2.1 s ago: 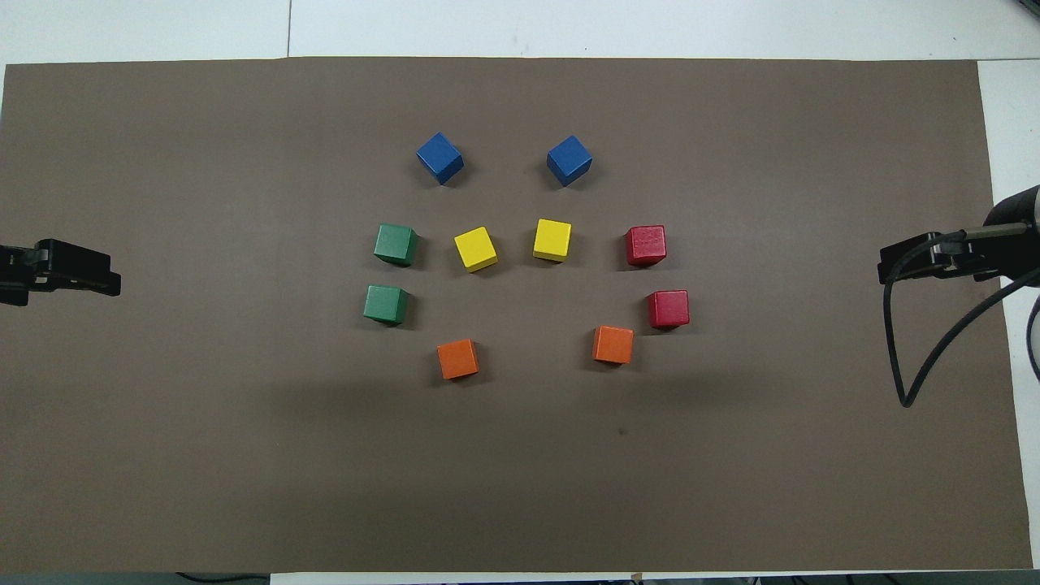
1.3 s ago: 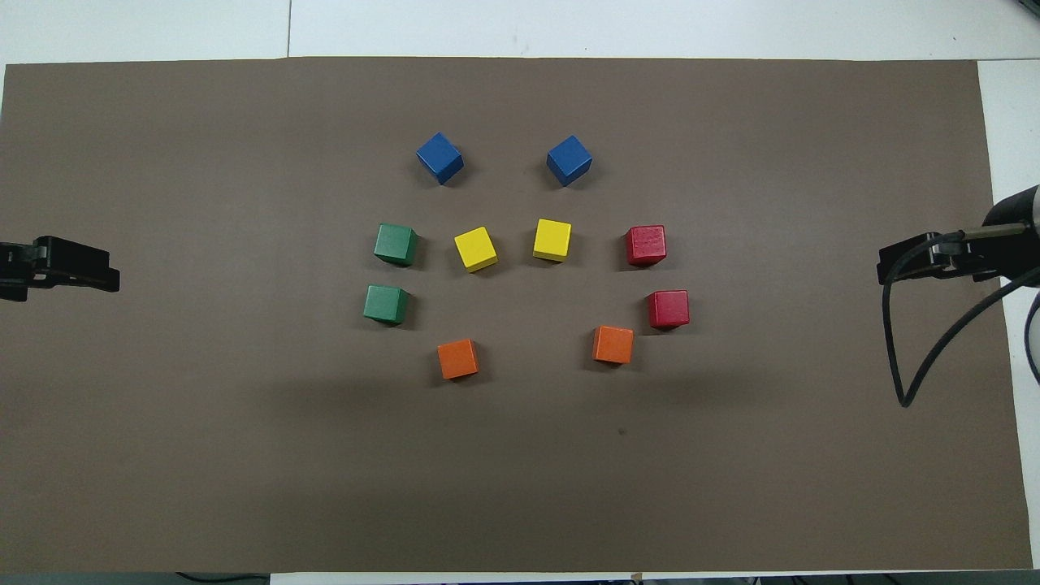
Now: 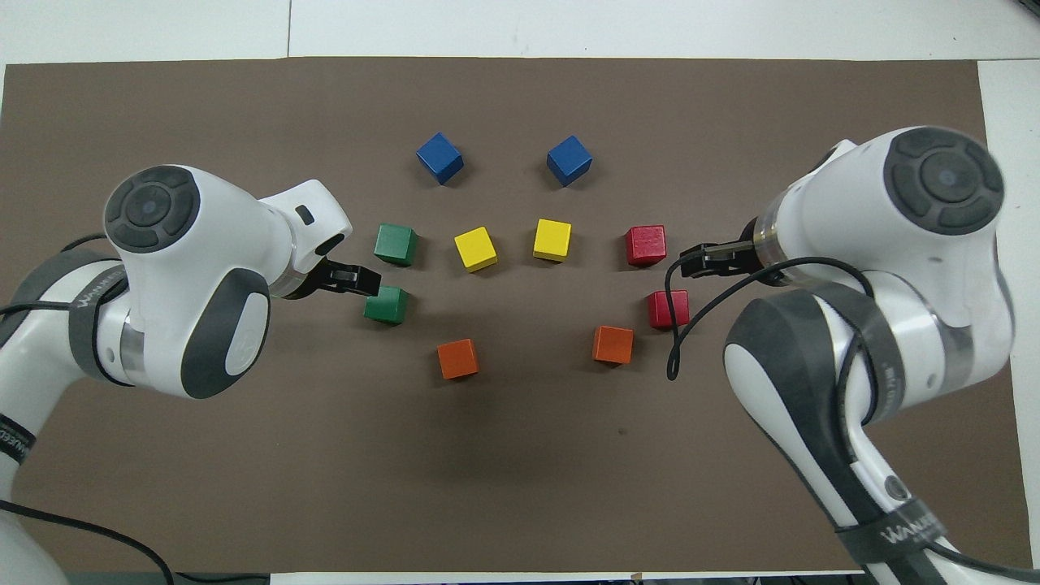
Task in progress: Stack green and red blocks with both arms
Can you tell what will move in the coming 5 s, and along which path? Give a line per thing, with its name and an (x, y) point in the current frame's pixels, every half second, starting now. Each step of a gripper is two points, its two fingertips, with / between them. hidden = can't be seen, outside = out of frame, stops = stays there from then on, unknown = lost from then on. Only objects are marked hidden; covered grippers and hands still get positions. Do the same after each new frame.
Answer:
green block: (385, 304) (385, 304) (385, 304) (385, 304) (385, 304) (324, 299) (237, 302) (148, 324) (173, 335) stops
red block: (668, 309) (668, 309) (668, 309) (668, 309) (668, 309) (702, 280) (753, 251) (809, 241) (808, 247) stops
robot's left gripper: (363, 284)/(301, 275) (388, 283)/(329, 274) (407, 292)/(351, 283) (412, 296)/(358, 289) (401, 303)/(369, 299) (376, 296)/(343, 295) (235, 293)/(197, 296) (166, 323)/(131, 321) (190, 332)/(157, 330) stops
robot's right gripper: (771, 262)/(699, 268) (730, 285)/(667, 291) (713, 292)/(653, 292) (708, 295)/(649, 293) (698, 306)/(641, 306) (690, 311)/(658, 312) (794, 244)/(759, 248) (829, 245)/(796, 248) (827, 252)/(794, 254) stops

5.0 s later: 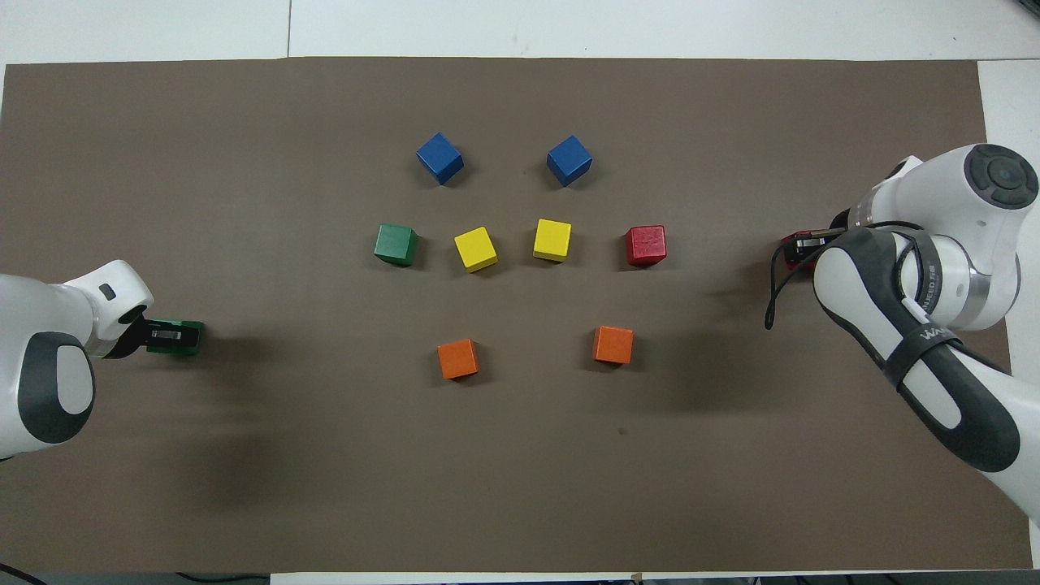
green block: (395, 244) (395, 244) (395, 244) (395, 244) (395, 244) (395, 244) (396, 244) (392, 243) (329, 236) (179, 273) (145, 306)
red block: (645, 245) (645, 245) (645, 245) hidden hidden (645, 245) (645, 245) (660, 241) (742, 223) (835, 225) (837, 230)
robot's left gripper: (189, 335)/(156, 332) (189, 327)/(131, 322) (193, 262)/(128, 254) (344, 238)/(283, 229) (406, 237)/(350, 226) (417, 240)/(362, 229) (427, 256)/(376, 245) (412, 254)/(381, 248) (334, 234)/(298, 232) (184, 287)/(145, 286) (155, 316)/(118, 314)
robot's right gripper: (825, 254)/(791, 256) (854, 235)/(796, 242) (831, 194)/(759, 200) (677, 209)/(612, 212) (679, 222)/(619, 225) (675, 243)/(617, 246) (674, 246)/(623, 249) (663, 246)/(629, 248) (796, 224)/(756, 226) (872, 229)/(833, 232) (863, 236)/(825, 238)

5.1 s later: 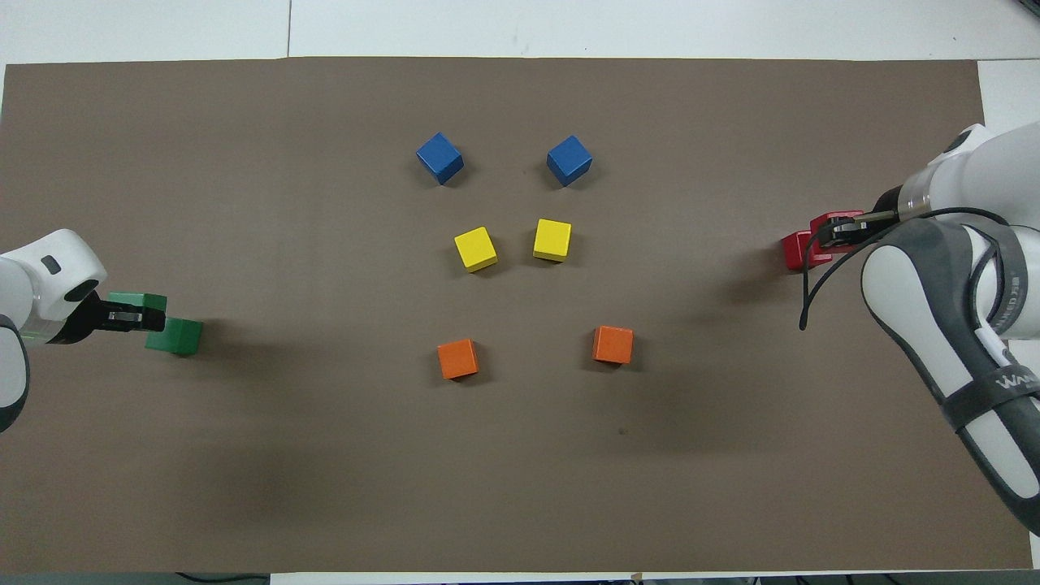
green block: (138, 312) (143, 320) (149, 324) stops
robot's left gripper: (155, 320)/(119, 318) (158, 326)/(122, 323) (167, 334)/(133, 331) (168, 335)/(133, 332) (168, 336)/(133, 333) (181, 340)/(122, 335) (151, 324)/(88, 319) (97, 284)/(21, 285) (76, 299)/outside (73, 308)/outside (92, 299)/(2, 305)
robot's right gripper: (862, 237)/(824, 239) (852, 237)/(816, 239) (844, 242)/(809, 244) (844, 242)/(809, 245) (846, 242)/(807, 245) (861, 242)/(800, 246) (911, 224)/(838, 233) (953, 246)/(871, 257) (952, 248)/(870, 260) (953, 241)/(871, 252) (960, 239)/(877, 249)

